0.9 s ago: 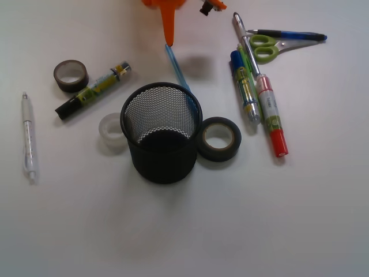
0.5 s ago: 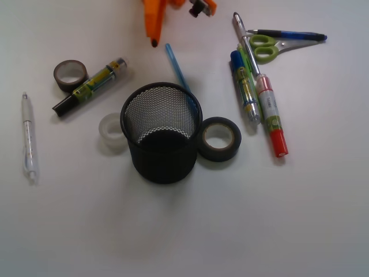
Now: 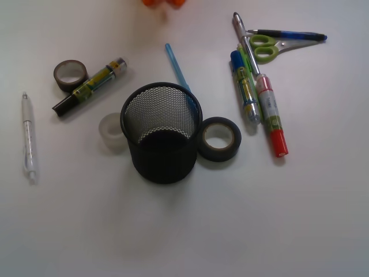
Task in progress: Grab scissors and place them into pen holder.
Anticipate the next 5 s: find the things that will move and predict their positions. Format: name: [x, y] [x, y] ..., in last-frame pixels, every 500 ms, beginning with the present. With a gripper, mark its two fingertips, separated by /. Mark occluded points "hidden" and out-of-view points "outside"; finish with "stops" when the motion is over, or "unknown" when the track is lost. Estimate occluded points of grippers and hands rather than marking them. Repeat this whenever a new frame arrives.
green-handled scissors: [278, 47] [278, 47] [278, 47] [278, 47] [278, 47] [278, 47] [278, 47] [279, 48] [293, 43] [296, 36] [237, 13]
orange robot gripper: outside outside outside [266, 14]/[272, 37] [267, 18]/[274, 38] [264, 32]/[269, 51] [266, 33]/[272, 52] [262, 42]/[266, 58] [273, 38]/[282, 53] [283, 35]/[296, 49] outside

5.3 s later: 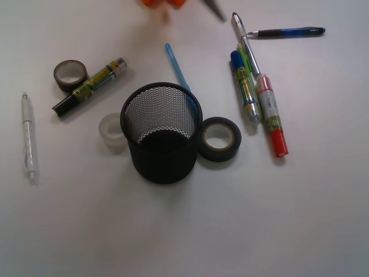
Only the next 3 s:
green-handled scissors: [201, 0] [119, 66] [118, 98] [169, 135] [171, 117] stops
orange robot gripper: outside [89, 53]/[114, 55] [93, 89]/[112, 92] [109, 59]/[144, 48] [106, 46]/[130, 44] outside [172, 28]/[173, 31]

